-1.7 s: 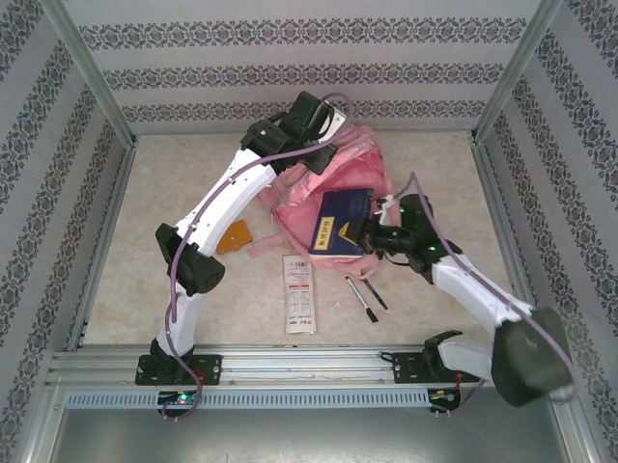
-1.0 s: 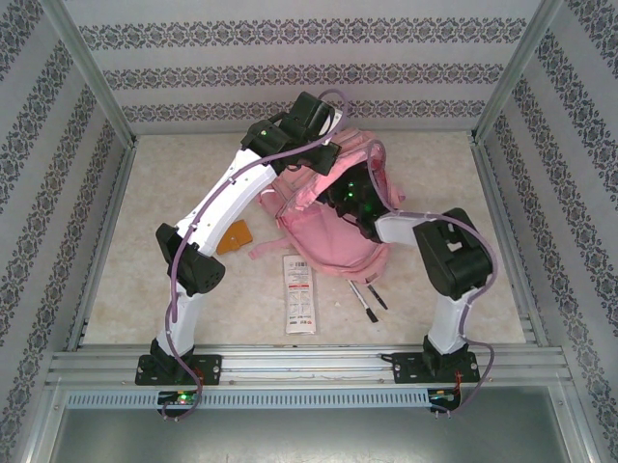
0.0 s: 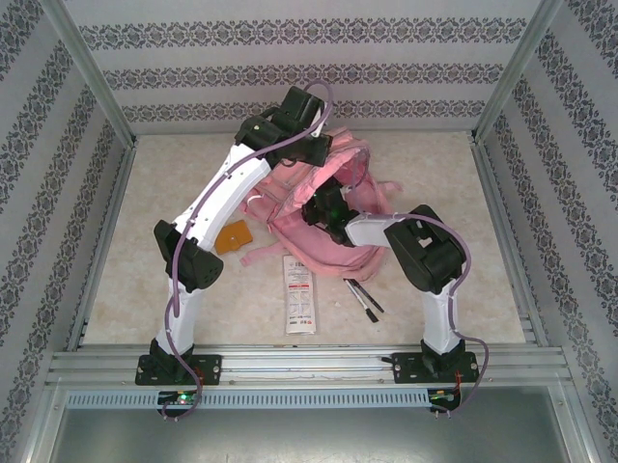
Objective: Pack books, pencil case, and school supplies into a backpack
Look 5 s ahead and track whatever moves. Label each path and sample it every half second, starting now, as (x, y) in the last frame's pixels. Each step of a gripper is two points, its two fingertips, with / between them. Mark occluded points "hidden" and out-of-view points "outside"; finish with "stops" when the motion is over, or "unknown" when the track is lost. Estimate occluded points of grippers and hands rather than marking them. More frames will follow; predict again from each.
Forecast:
pink backpack: (320, 204) (318, 200) (313, 196) (310, 194) (307, 189) (304, 185) stops
robot's left gripper: (327, 151)/(327, 151) (328, 150)/(328, 150) (322, 146)/(322, 146) (322, 147)/(322, 147) (322, 153)/(322, 154) (322, 163)/(337, 166) (258, 204)/(275, 200) (244, 258)/(260, 251) (244, 250)/(262, 242) (253, 216)/(268, 207) (261, 211)/(261, 210)
robot's right gripper: (298, 182)/(300, 197) (301, 190)/(301, 191) (277, 195)/(278, 198) (304, 187)/(306, 200) (353, 195)/(356, 208) (383, 204)/(397, 214) (336, 246)/(352, 242) (331, 263)/(348, 260) (335, 269)/(351, 267) (328, 250)/(345, 250) (309, 236)/(318, 236)

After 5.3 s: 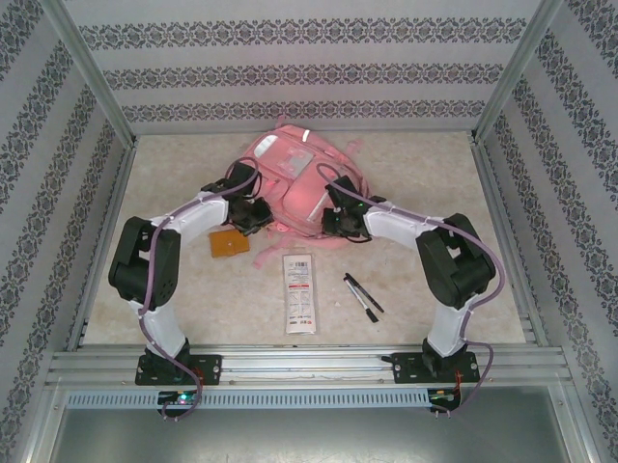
pink backpack: (303, 183) (291, 176) (299, 177) (307, 178) (311, 178) (312, 179) (312, 181) (312, 188) (314, 194) stops
robot's left gripper: (272, 224)/(275, 223) (260, 229)/(272, 222) (266, 216)/(266, 216) (277, 213)/(277, 213) (281, 214)/(281, 214) (280, 213)/(280, 213) (272, 210)/(272, 210) (261, 188)/(269, 183) (251, 215)/(263, 206) (272, 217)/(272, 217) (272, 199)/(272, 199)
robot's right gripper: (325, 224)/(328, 224) (327, 204)/(331, 205) (287, 228)/(298, 226) (277, 236)/(291, 233) (277, 226)/(279, 226) (290, 227)/(290, 227) (316, 236)/(316, 236) (291, 242)/(291, 242) (269, 242)/(269, 242) (271, 240)/(271, 240) (319, 250)/(319, 250)

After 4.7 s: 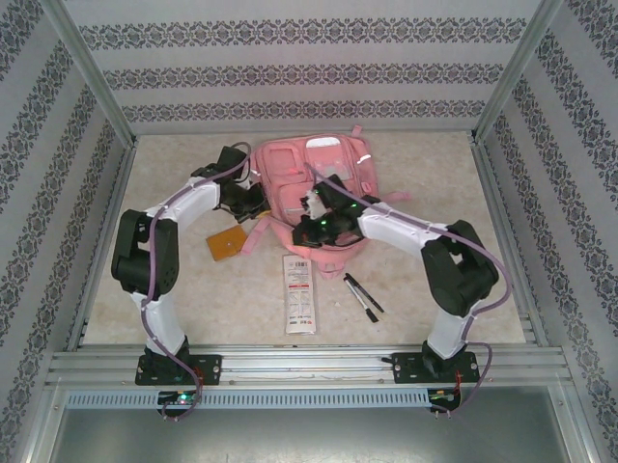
orange wallet: (228, 243) (228, 243) (228, 243) (228, 243) (228, 243) (228, 243) (224, 244) (219, 246) stops
robot's left gripper: (272, 210)/(272, 210) (265, 185)/(272, 181) (242, 205)/(255, 197) (247, 219)/(265, 206) (255, 211)/(255, 211) (257, 184)/(266, 180) (244, 211)/(261, 202) (258, 229)/(273, 221) (268, 226)/(268, 226) (261, 221)/(261, 221) (258, 207)/(271, 203)
robot's right gripper: (290, 241)/(290, 241) (313, 249)/(313, 249) (274, 231)/(274, 231) (260, 235)/(260, 235) (278, 241)/(278, 241) (317, 247)/(317, 247) (287, 233)/(287, 233) (279, 238)/(279, 238) (295, 249)/(295, 249) (341, 252)/(344, 252) (352, 225)/(364, 226)

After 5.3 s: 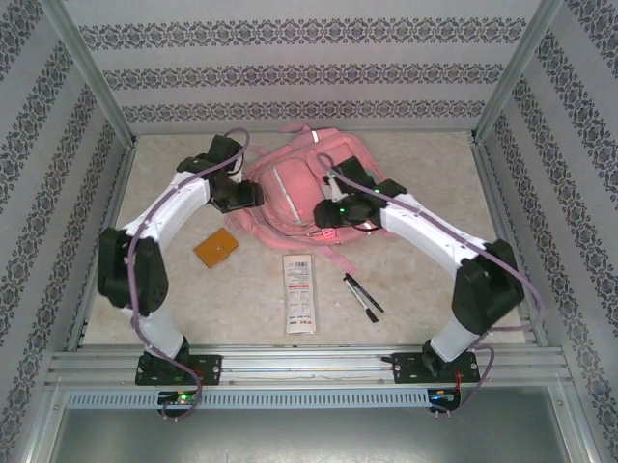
pink backpack: (315, 188) (317, 192) (322, 194) (327, 195) (329, 195) (330, 197) (330, 197) (330, 197) (330, 197) (332, 196) (333, 188)
robot's left gripper: (247, 206)/(264, 202) (251, 238)/(264, 233) (256, 241)/(268, 235) (285, 245)/(295, 239) (281, 227)/(294, 227) (305, 208)/(317, 218) (323, 214)/(328, 231) (323, 221)/(323, 221) (318, 192)/(328, 214) (319, 208)/(329, 238) (328, 218)/(328, 218)
robot's right gripper: (316, 216)/(330, 214) (268, 206)/(290, 197) (281, 208)/(281, 208) (309, 183)/(309, 183) (310, 191)/(312, 190) (341, 181)/(356, 181) (380, 216)/(395, 219) (363, 227)/(375, 229) (355, 227)/(366, 224) (360, 229)/(371, 227) (366, 222)/(371, 223)

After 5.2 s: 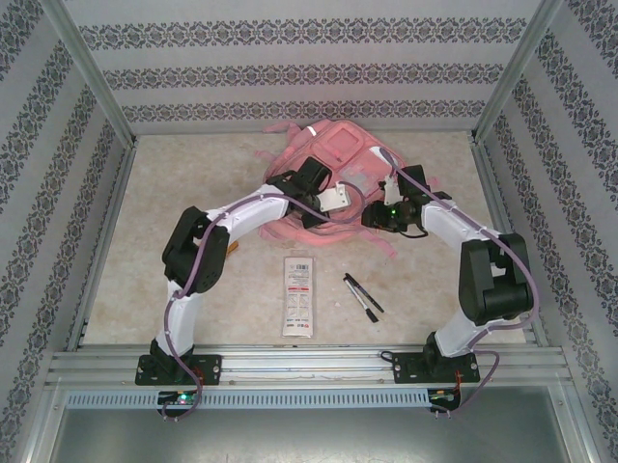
pink backpack: (333, 183) (334, 186) (335, 190) (336, 192) (338, 194) stops
robot's left gripper: (329, 214)/(329, 214) (331, 209)/(331, 209) (334, 210)/(334, 210) (336, 210)/(336, 210) (342, 201)/(342, 201) (347, 203)/(347, 203) (347, 205)/(347, 205) (347, 209)/(347, 209) (344, 205)/(347, 208) (316, 226)/(330, 232) (314, 230)/(319, 231)
robot's right gripper: (361, 217)/(370, 219) (353, 217)/(359, 209) (354, 223)/(356, 215) (359, 224)/(361, 216) (352, 221)/(352, 221) (328, 231)/(330, 229) (346, 239)/(354, 243) (358, 217)/(364, 230) (347, 205)/(347, 205) (332, 198)/(332, 198) (330, 200)/(330, 200)

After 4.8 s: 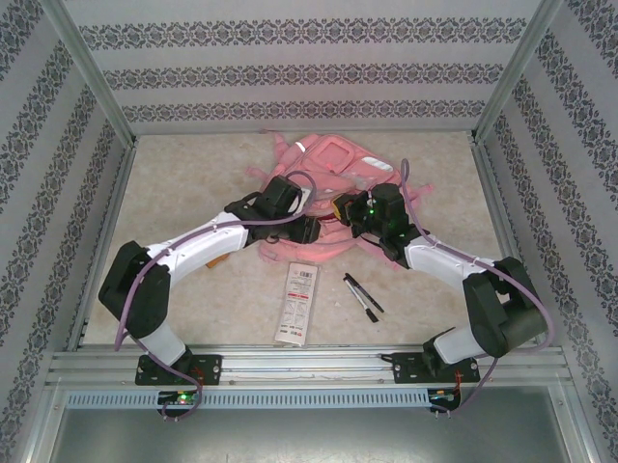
pink backpack: (338, 197) (338, 198) (339, 201) (338, 202) (340, 203) (344, 204) (345, 205) (346, 205) (347, 204) (348, 204) (350, 208)
robot's left gripper: (308, 230)/(321, 233) (318, 234)/(318, 234) (299, 226)/(308, 230) (320, 232)/(335, 235) (326, 236)/(326, 236) (293, 223)/(293, 223) (315, 238)/(328, 247) (324, 238)/(331, 243) (329, 242)/(330, 243) (302, 231)/(302, 231) (324, 239)/(324, 239)
robot's right gripper: (330, 200)/(330, 200) (334, 202)/(334, 202) (347, 206)/(347, 206) (344, 208)/(344, 208) (343, 209)/(343, 209) (359, 208)/(359, 208) (359, 209)/(359, 209) (359, 208)/(359, 208) (359, 208)/(359, 208) (365, 205)/(367, 214) (366, 213)/(373, 237)

